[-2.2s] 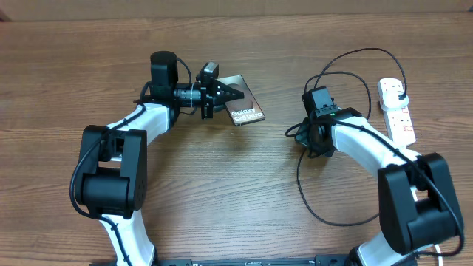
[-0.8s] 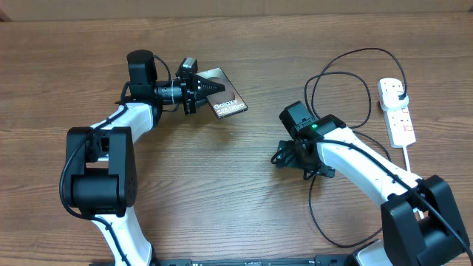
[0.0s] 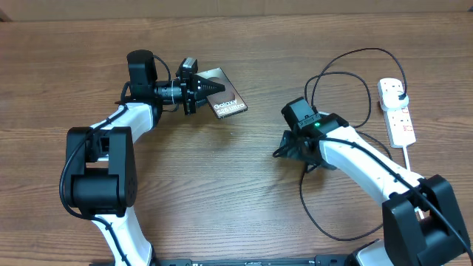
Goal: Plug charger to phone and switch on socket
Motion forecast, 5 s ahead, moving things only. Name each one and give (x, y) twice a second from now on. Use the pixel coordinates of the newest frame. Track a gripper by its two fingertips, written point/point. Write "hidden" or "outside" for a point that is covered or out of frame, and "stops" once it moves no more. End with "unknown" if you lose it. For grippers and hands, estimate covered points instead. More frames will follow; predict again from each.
Galaxy smartphone: (222, 93) (222, 93) (222, 93) (222, 93) (222, 94) (220, 91) (225, 80) (233, 77) (236, 78) stops
black charger cable plug: (311, 143) (318, 132) (317, 132) (317, 132) (310, 131) (293, 125) (262, 134) (249, 128) (249, 121) (245, 138) (248, 134)
robot's left gripper: (224, 89)/(224, 88) (224, 89)/(224, 88) (224, 89)/(224, 88) (224, 89)/(224, 88) (224, 90)/(224, 90) (224, 90)/(224, 89) (225, 69)/(225, 69) (242, 75)/(242, 75) (241, 75)/(241, 74) (241, 75)/(241, 75) (247, 77)/(247, 77)
robot's right gripper: (291, 149)/(325, 157) (307, 147)/(332, 159) (306, 147)/(322, 154) (308, 148)/(316, 151) (308, 148)/(308, 148) (289, 142)/(289, 142) (275, 161)/(275, 161) (251, 149)/(251, 149) (252, 141)/(252, 141) (255, 161)/(255, 161) (256, 149)/(256, 149)

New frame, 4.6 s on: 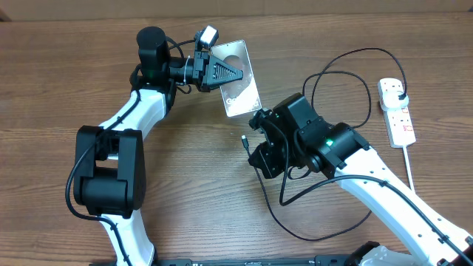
black charger cable plug: (245, 141) (249, 133) (253, 125) (252, 123) (251, 123) (250, 121) (249, 118) stops
robot's right gripper: (253, 160)/(253, 160) (256, 148)/(256, 148) (260, 143)/(260, 143) (257, 144)/(257, 144) (256, 143)/(256, 143) (256, 142)/(256, 142) (255, 139)/(256, 139) (255, 127)/(258, 126) (242, 145)/(263, 133) (253, 133)/(259, 130) (252, 127)/(252, 127)

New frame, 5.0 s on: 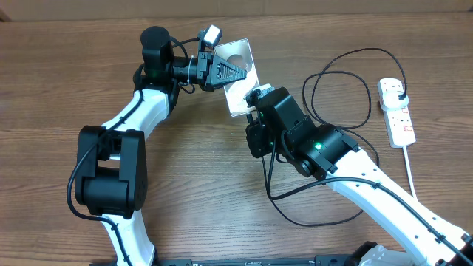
Galaxy smartphone: (239, 78) (236, 73) (247, 72) (268, 86) (268, 104) (255, 119) (247, 129) (248, 130) (251, 131) stops
black charger cable plug: (250, 117) (250, 112) (261, 112) (277, 125) (272, 142) (256, 154) (246, 162) (247, 162) (249, 162) stops
robot's left gripper: (246, 75)/(246, 75) (242, 69)/(242, 69) (254, 73)/(254, 72) (292, 69)/(292, 69) (254, 109)/(254, 109) (252, 127)/(252, 127) (248, 127)/(251, 127) (241, 128)/(249, 127) (241, 128)/(250, 127) (238, 125)/(261, 122) (230, 123)/(254, 118)
robot's right gripper: (252, 127)/(252, 127) (248, 118)/(249, 118) (241, 123)/(266, 112) (317, 128)/(366, 113) (321, 120)/(369, 113) (304, 110)/(350, 108) (309, 99)/(357, 99) (304, 92)/(352, 94) (304, 93)/(352, 95) (304, 98)/(352, 99) (298, 107)/(345, 107)

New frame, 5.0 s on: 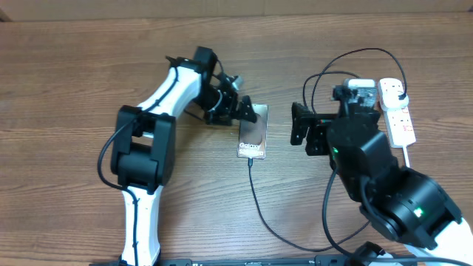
robot's left gripper: (230, 123)/(254, 118) (179, 74)/(215, 78) (116, 90)/(165, 86) (88, 156)/(136, 139) (80, 163)/(126, 142) (80, 163)/(126, 142) (71, 170)/(118, 147) (42, 203)/(88, 173) (48, 227)/(94, 197) (52, 240)/(99, 210) (52, 240)/(99, 210)
robot's right gripper: (298, 107)/(345, 107) (340, 95)/(382, 112) (416, 102)/(444, 137) (413, 119)/(434, 149) (444, 109)/(444, 109) (422, 119)/(422, 119) (410, 118)/(410, 118) (409, 109)/(409, 109) (404, 112)/(405, 112) stops

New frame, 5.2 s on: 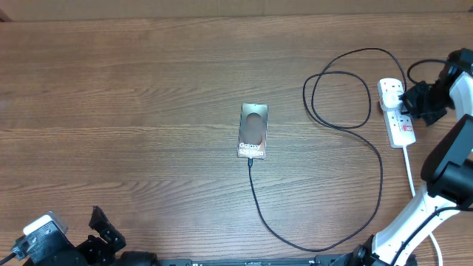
robot's left gripper: (52, 240)/(99, 210) (52, 240)/(99, 210) (52, 240)/(99, 210) (52, 240)/(99, 210) (52, 240)/(99, 210) (52, 241)/(98, 211) outside/(84, 244) outside/(83, 248) outside/(83, 248) (31, 255)/(69, 226) (86, 165)/(125, 150)
robot's right gripper: (403, 112)/(403, 112) (408, 103)/(408, 103) (408, 110)/(408, 110) (407, 110)/(407, 110) (402, 114)/(402, 114) (437, 98)/(437, 98) outside outside (458, 64)/(458, 63) (411, 163)/(412, 162) (414, 223)/(416, 222)

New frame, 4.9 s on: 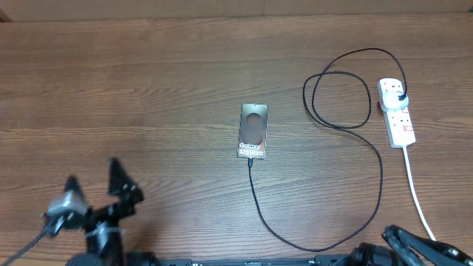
robot's left gripper: (74, 176)/(114, 159) (114, 157)/(152, 149) (118, 160)/(156, 153) (118, 160)/(156, 154) (120, 158)/(160, 155) (121, 158)/(161, 155) (116, 159)/(156, 155) stops
robot's right gripper: (412, 219)/(412, 219) (407, 241)/(407, 240) outside outside outside outside outside outside outside (369, 167)/(424, 152) (356, 146)/(395, 145)

